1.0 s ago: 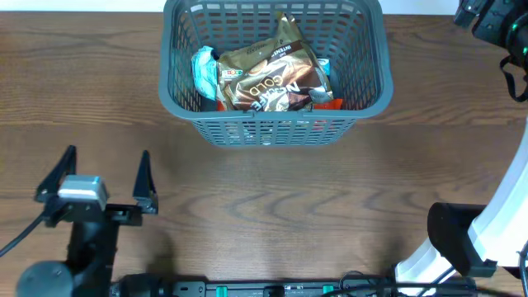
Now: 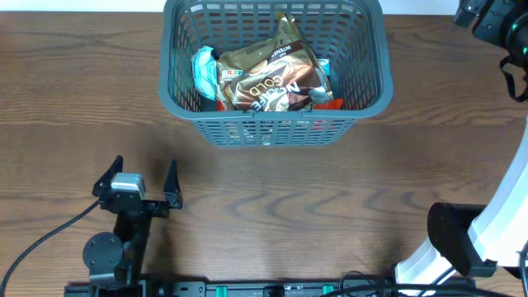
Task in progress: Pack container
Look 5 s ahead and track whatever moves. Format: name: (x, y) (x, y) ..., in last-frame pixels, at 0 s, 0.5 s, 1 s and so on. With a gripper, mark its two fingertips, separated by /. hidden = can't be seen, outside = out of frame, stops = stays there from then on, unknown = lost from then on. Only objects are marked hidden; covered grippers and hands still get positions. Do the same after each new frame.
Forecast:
left gripper: (120, 156)/(174, 160) (124, 158)/(176, 162) (126, 158)/(178, 162) (124, 157)/(176, 160) (117, 158)/(170, 158) (114, 162)/(167, 160) (116, 166)/(168, 163) stops
right gripper: outside outside outside outside outside outside outside outside (498, 48)/(526, 48) (444, 95)/(492, 95) (390, 143)/(457, 142)

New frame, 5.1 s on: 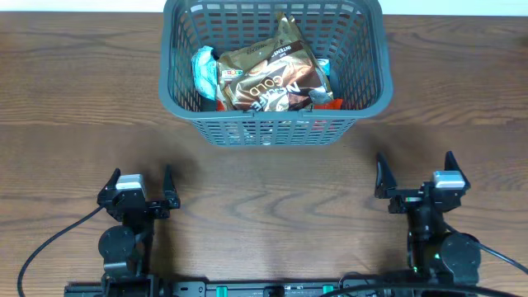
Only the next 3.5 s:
right gripper: (379, 153)/(450, 151) (367, 160)/(432, 156) (356, 166)/(417, 159) (351, 168)/(412, 158) stops

